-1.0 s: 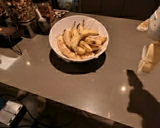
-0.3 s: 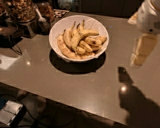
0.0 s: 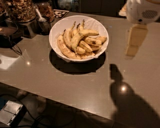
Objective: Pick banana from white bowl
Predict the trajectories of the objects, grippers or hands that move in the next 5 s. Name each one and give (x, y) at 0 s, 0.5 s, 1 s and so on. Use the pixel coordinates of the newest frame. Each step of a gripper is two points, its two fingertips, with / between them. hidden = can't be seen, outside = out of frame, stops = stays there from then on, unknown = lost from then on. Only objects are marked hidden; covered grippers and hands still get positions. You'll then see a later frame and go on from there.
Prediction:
robot gripper: (128, 58)/(120, 14) (119, 51)/(108, 7) (113, 48)/(103, 6) (103, 42)/(93, 6) (94, 38)/(88, 14) (92, 36)/(86, 16) (89, 37)/(83, 18) (87, 38)/(81, 22) (86, 40)/(80, 25) (86, 41)/(81, 27) (85, 40)/(81, 30)

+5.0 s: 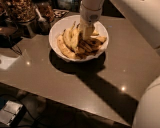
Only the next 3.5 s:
yellow banana: (81, 36) (80, 36) (80, 35) (81, 33) (82, 30) (85, 31) (94, 40) (100, 46)
robot gripper: (85, 40)/(81, 30) (85, 38)/(81, 30) (84, 37)/(82, 31) (85, 34)/(83, 28) (86, 32)/(84, 25) (90, 33)/(88, 26) (100, 42)/(97, 34) (106, 48)/(104, 39)

